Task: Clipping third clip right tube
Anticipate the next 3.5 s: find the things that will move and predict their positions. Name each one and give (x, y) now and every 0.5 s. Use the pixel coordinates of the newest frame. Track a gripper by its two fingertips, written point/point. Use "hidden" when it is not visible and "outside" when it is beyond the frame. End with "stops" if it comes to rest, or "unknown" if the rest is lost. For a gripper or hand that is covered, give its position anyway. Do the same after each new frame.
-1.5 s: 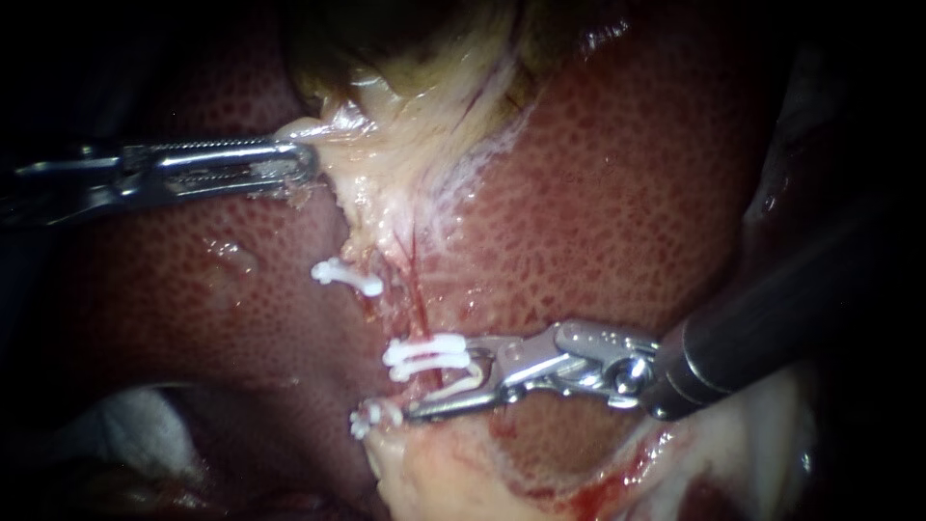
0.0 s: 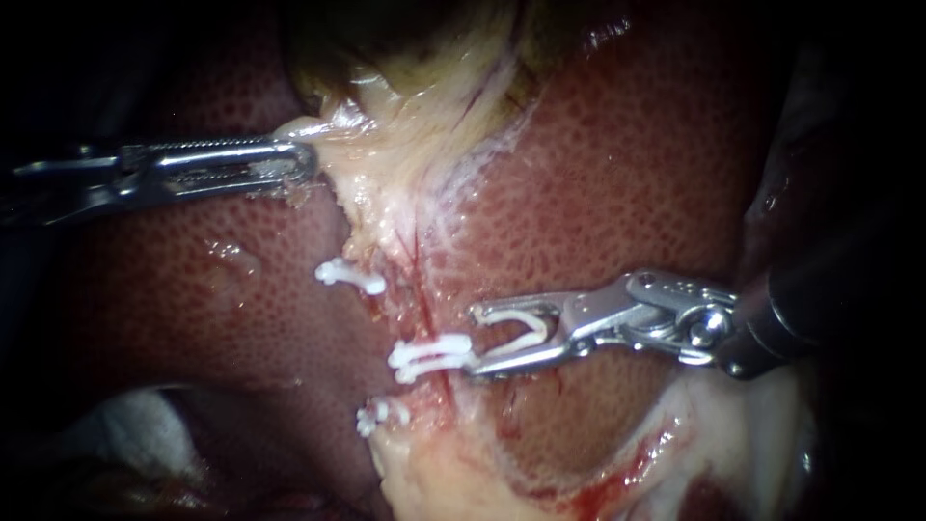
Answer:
white surgical clip: (512, 336) (480, 315) (450, 316) (433, 329) (412, 337) (399, 331) stops
right gripper: (473, 313)/(470, 370) (441, 291)/(435, 349) (409, 291)/(405, 347) (386, 307)/(388, 360) (363, 318)/(366, 370) (352, 314)/(353, 362) (352, 320)/(353, 347) (353, 324)/(353, 339)

